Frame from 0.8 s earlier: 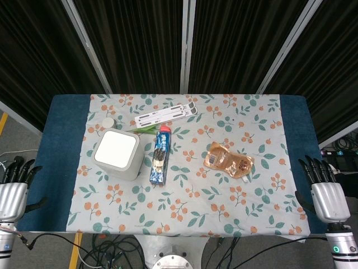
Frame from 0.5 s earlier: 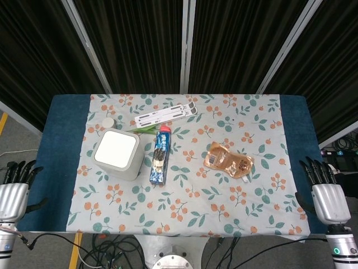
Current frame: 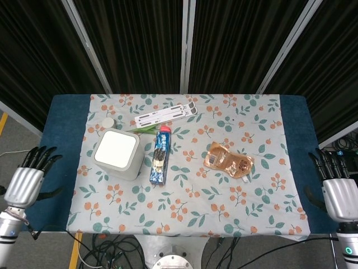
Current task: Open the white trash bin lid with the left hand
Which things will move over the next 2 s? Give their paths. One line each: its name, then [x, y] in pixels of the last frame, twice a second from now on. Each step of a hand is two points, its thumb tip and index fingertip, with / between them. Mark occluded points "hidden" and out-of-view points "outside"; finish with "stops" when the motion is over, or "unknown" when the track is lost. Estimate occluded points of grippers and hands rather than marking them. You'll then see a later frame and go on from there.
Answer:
white trash bin lid: [116, 149] [116, 149] [116, 149] [117, 146] [119, 130]
left robot hand: [62, 189]/[62, 156] [108, 180]/[121, 149] [114, 182]/[122, 154] [110, 178]/[115, 148] [65, 169]/[56, 136]

